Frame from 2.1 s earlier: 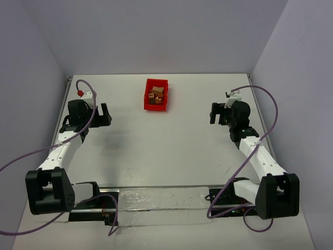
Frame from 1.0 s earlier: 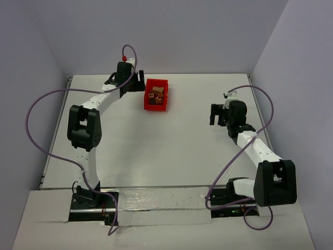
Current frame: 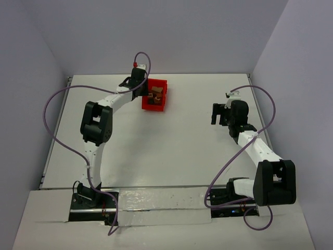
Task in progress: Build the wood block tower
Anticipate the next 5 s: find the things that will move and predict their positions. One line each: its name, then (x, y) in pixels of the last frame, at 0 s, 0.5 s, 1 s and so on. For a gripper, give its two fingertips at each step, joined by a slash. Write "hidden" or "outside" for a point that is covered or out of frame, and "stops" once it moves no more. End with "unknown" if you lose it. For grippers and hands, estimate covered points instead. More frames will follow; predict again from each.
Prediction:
red plastic bin: (155, 95) (154, 94) (150, 96) (143, 103) (137, 113) (144, 116) (145, 115) (140, 99) (140, 87) (145, 86) (148, 83)
long reddish-brown block: (156, 94) (154, 93) (151, 94) hidden hidden hidden hidden (163, 131) stops
tan rectangular block: (157, 90) (156, 89) (153, 90) hidden hidden hidden (172, 126) stops
plain light wood cube: (159, 95) (158, 95) (155, 96) hidden hidden hidden hidden (156, 121) stops
plain light wood cube: (157, 100) (156, 99) (153, 101) hidden hidden hidden hidden (165, 139) stops
wood cube with printed mark: (150, 96) (149, 95) (147, 96) hidden hidden hidden hidden (161, 135) stops
dark brown cube: (150, 102) (150, 101) (146, 102) hidden hidden hidden (165, 156) stops
robot's left gripper: (141, 92)/(146, 92) (142, 93)/(146, 93) (143, 92)/(144, 92) (128, 98)/(129, 99) (134, 108)/(134, 109) (148, 112)/(147, 112) (150, 112)/(150, 112) (140, 96)/(140, 97) (132, 73)/(133, 73) (134, 81)/(135, 81) (138, 85)/(139, 85)

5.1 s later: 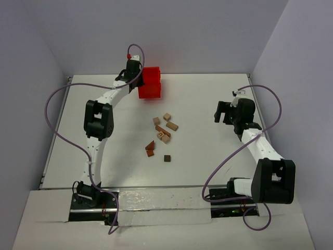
robot's left gripper: (140, 82)/(141, 82) (141, 82)/(143, 82) (136, 74)/(150, 73) (137, 65)/(148, 74) (159, 112)/(159, 123) (165, 129)/(162, 135) (164, 125)/(161, 131) (163, 120)/(160, 126) (167, 122)/(164, 128) (166, 126)/(163, 132) (166, 128)/(164, 132)
robot's right gripper: (215, 115)/(232, 116) (215, 115)/(231, 116) (214, 114)/(230, 114) (211, 113)/(226, 111) (208, 118)/(222, 116) (205, 121)/(219, 119) (204, 123)/(217, 121) stops

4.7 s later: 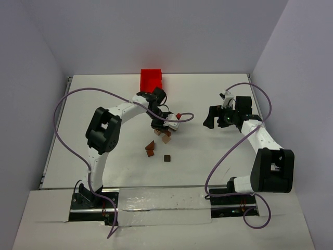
long reddish-brown block: (163, 130) (164, 127) (164, 112) (164, 103) (165, 114) (169, 134) (173, 128) (161, 121) (157, 133) (159, 140) (162, 131)
tan rectangular block: (172, 126) (172, 126) (172, 126) (172, 126) (173, 128) (180, 135) stops
plain light wood cube: hidden hidden (156, 121) (156, 121) (157, 123) (157, 132) (157, 133) (157, 133) (159, 141) (162, 148) (163, 151)
plain light wood cube: hidden hidden (167, 117) (167, 117) (168, 121) (173, 140) (175, 148) stops
plain light wood cube: (165, 139) (165, 139) (165, 139) (165, 139) (165, 140) (165, 144) (166, 147) (166, 148) (167, 149) (168, 150) (170, 151)
wood cube with printed mark: (158, 132) (156, 132) (155, 133) (155, 133) (154, 134) (152, 136) (152, 137) (152, 137) (154, 144) (156, 149) (156, 151)
reddish-brown triangular block: (150, 146) (150, 146) (150, 146) (150, 146) (150, 146) (150, 146) (150, 146) (150, 146) (153, 151) (155, 155) (155, 156)
robot's left gripper: (167, 126)/(164, 132) (165, 130)/(164, 133) (165, 124)/(164, 126) (167, 102)/(167, 104) (165, 112)/(165, 114) (170, 133)/(170, 136) (174, 138)/(174, 140) (161, 113)/(161, 115) (154, 132)/(154, 134) (160, 144)/(160, 146) (164, 129)/(164, 131)

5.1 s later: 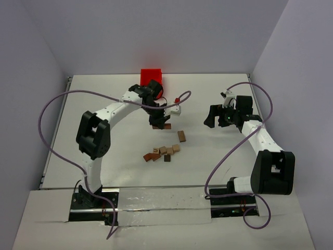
long reddish-brown block: (162, 126) (158, 136) (159, 135) (160, 133) (160, 133) (160, 133) (160, 133) (160, 133) (160, 130) stops
robot's left gripper: (163, 127)/(163, 129) (159, 137)/(159, 139) (160, 136)/(160, 138) (162, 131)/(162, 136) (157, 117)/(158, 125) (156, 120)/(158, 130) (161, 124)/(162, 135) (161, 128)/(162, 135) (162, 126)/(163, 131) (164, 125)/(164, 134) (167, 116)/(168, 126)

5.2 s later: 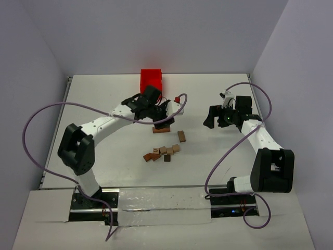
plain light wood cube: (176, 148) (176, 148) (176, 148) hidden (176, 148) (176, 148) (176, 148) (176, 148) (170, 137) (166, 130) (165, 129)
plain light wood cube: (170, 151) (170, 151) hidden hidden (170, 149) (170, 149) (170, 149) (170, 148) (163, 137) (160, 131) (159, 129)
robot's left gripper: (168, 117)/(169, 128) (166, 139)/(168, 149) (171, 145)/(172, 155) (172, 144)/(173, 155) (173, 144)/(174, 153) (175, 144)/(175, 151) (175, 144)/(175, 150) (175, 144)/(175, 150) (168, 133)/(168, 138) (164, 125)/(163, 130) (162, 126)/(162, 131)

